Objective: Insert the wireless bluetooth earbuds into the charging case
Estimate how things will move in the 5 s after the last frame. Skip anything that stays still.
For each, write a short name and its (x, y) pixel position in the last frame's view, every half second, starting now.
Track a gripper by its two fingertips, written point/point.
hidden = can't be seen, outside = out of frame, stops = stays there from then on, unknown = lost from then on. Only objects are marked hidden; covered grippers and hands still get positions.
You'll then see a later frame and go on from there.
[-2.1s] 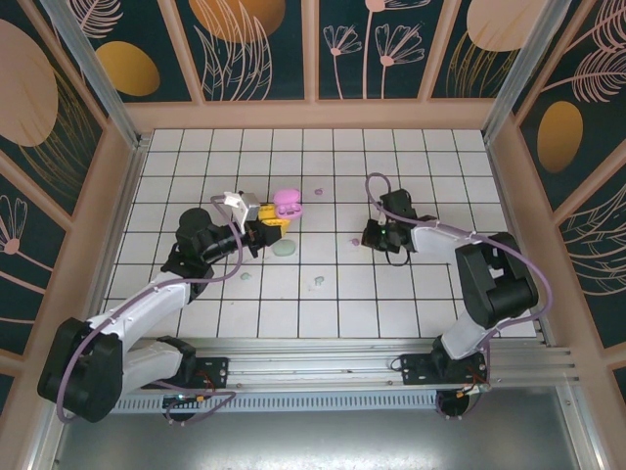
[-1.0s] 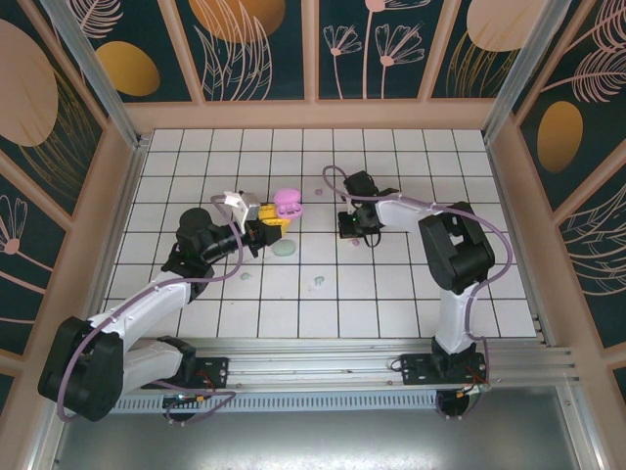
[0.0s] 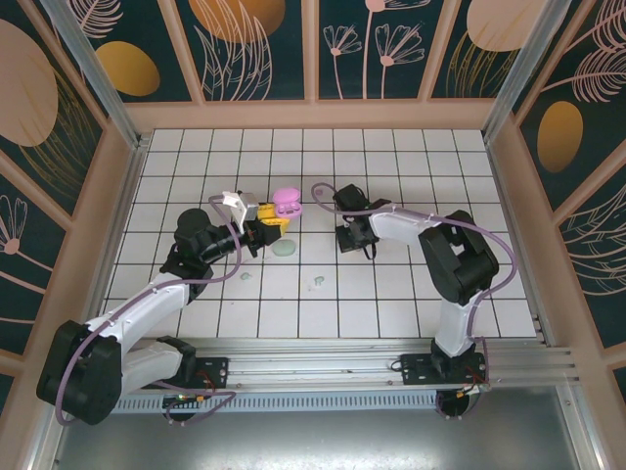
robot's right gripper: (351, 242)/(351, 242) (354, 244)/(354, 244) (357, 269)/(357, 269) (362, 265)/(362, 265) (364, 256)/(364, 256) (373, 244)/(373, 244) (360, 237)/(368, 238) (357, 243)/(364, 244) (357, 245)/(363, 246) (358, 235)/(360, 235) (345, 207)/(347, 207)

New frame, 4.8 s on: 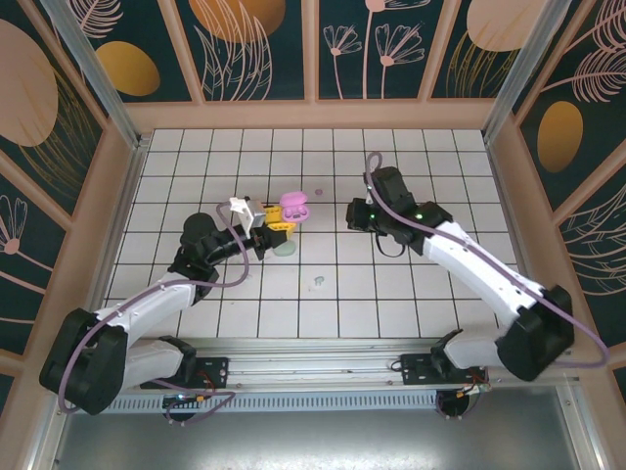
robot's right gripper: (351, 213)/(353, 214) (330, 201)/(331, 201) (289, 205)/(291, 205) (292, 201)/(294, 201) (292, 204)/(294, 203) (294, 203)/(297, 202) (292, 204)/(298, 204) (293, 205)/(302, 204) (294, 196)/(305, 195) (332, 165)/(340, 166) (344, 185)/(350, 187)

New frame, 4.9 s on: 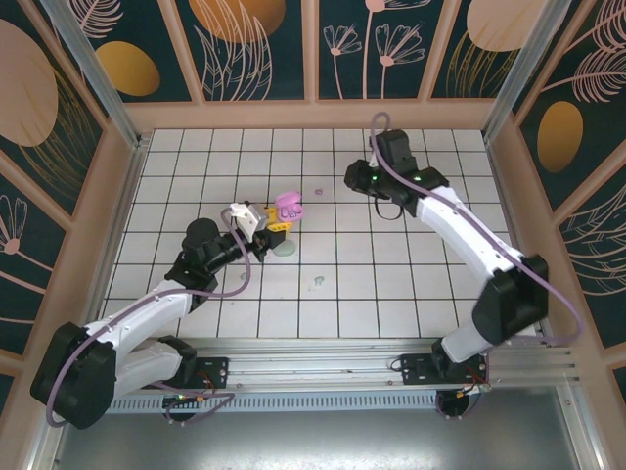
pink charging case: (289, 207) (286, 210) (287, 212) (290, 212) (290, 211) (290, 210) (290, 210) (291, 208) (295, 207) (299, 207) (303, 208)
pink earbud: (284, 213) (281, 216) (282, 219) (285, 219) (285, 218) (285, 217) (285, 217) (287, 214) (290, 213) (294, 213) (297, 213)
pink earbud: (319, 192) (319, 192) hidden hidden hidden hidden hidden hidden hidden hidden (308, 211)
robot's left gripper: (283, 214)/(289, 221) (280, 217)/(285, 224) (282, 220)/(287, 226) (284, 220)/(289, 227) (285, 220)/(290, 226) (286, 219)/(291, 226) (285, 217)/(290, 224) (285, 213)/(290, 220) (290, 212)/(295, 219) (296, 213)/(300, 220) (298, 215)/(301, 223)
robot's right gripper: (350, 176)/(357, 179) (323, 182)/(326, 182) (315, 189)/(319, 186) (318, 192)/(323, 188) (318, 191)/(323, 186) (319, 191)/(321, 189) (322, 190)/(323, 189) (331, 190)/(332, 190) (344, 196)/(345, 196) (331, 201)/(332, 200) (313, 210)/(314, 209)

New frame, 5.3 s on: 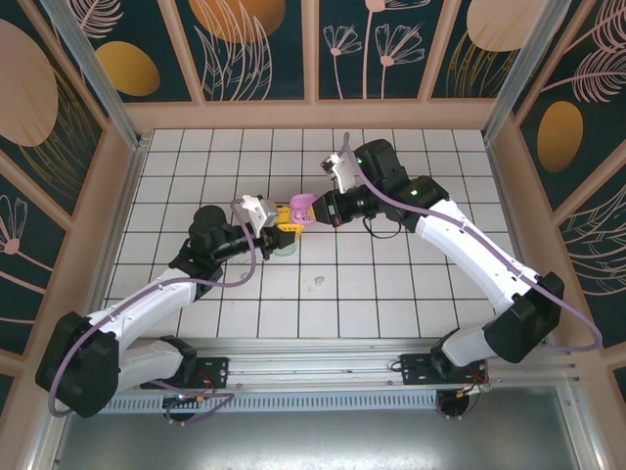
pink charging case: (304, 209) (304, 209) (304, 209) (306, 210) (308, 213) (308, 212) (307, 208) (305, 203) (316, 200) (356, 191) (352, 189)
robot's left gripper: (298, 216)/(302, 224) (298, 216)/(302, 224) (298, 215)/(302, 223) (300, 217)/(303, 225) (301, 217)/(305, 224) (301, 214)/(305, 222) (301, 210)/(304, 218) (301, 207)/(305, 215) (281, 191)/(302, 220) (235, 199)/(268, 214) (233, 214)/(267, 223)
robot's right gripper: (311, 213)/(313, 212) (309, 213)/(315, 210) (311, 203)/(318, 200) (312, 183)/(319, 181) (306, 194)/(312, 193) (321, 201)/(330, 200) (312, 205)/(319, 207) (308, 207)/(310, 208) (320, 198)/(322, 200) (358, 198)/(361, 200) (350, 188)/(353, 190)

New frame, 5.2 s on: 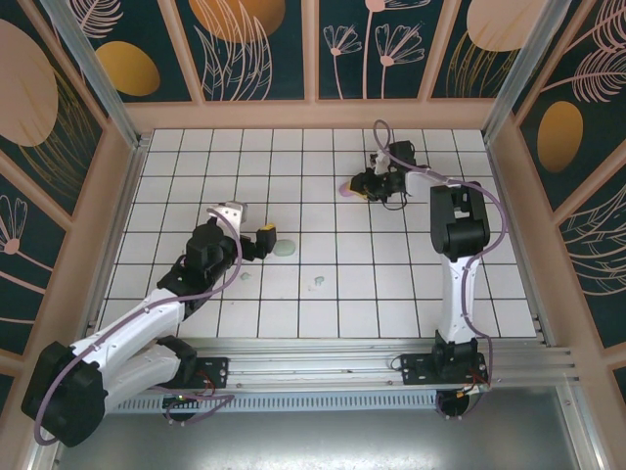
pink charging case: (350, 189) (360, 189) (363, 189) hidden hidden (363, 189) stops
robot's left gripper: (237, 216)/(271, 225) (241, 217)/(274, 227) (243, 212)/(275, 223) (246, 223)/(277, 232) (234, 236)/(264, 235) (224, 241)/(251, 232) stops
robot's right gripper: (350, 188)/(354, 191) (358, 192)/(367, 196) (364, 189)/(371, 193) (342, 193)/(351, 195) (305, 228)/(315, 222) (290, 249)/(296, 236) (287, 254)/(291, 240) (287, 256)/(290, 243) (287, 256)/(289, 244) (283, 256)/(286, 242) (281, 256)/(283, 242)

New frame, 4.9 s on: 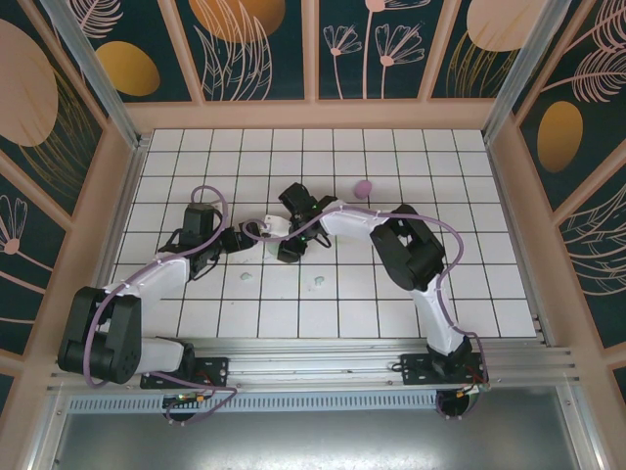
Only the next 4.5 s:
mint green charging case: (278, 247) (287, 238) (297, 228) (306, 219) (302, 226) (297, 235) stops
robot's left gripper: (227, 238)/(255, 231) (225, 236)/(253, 230) (229, 227)/(256, 227) (250, 209)/(268, 222) (280, 219)/(289, 248) (288, 225)/(294, 249) (290, 231)/(293, 249) (291, 232)/(294, 251) (291, 232)/(294, 250) (293, 236)/(294, 249)
robot's right gripper: (281, 256)/(284, 242) (280, 254)/(281, 244) (289, 251)/(292, 242) (307, 230)/(311, 220) (304, 239)/(306, 227) (300, 247)/(302, 235) stops

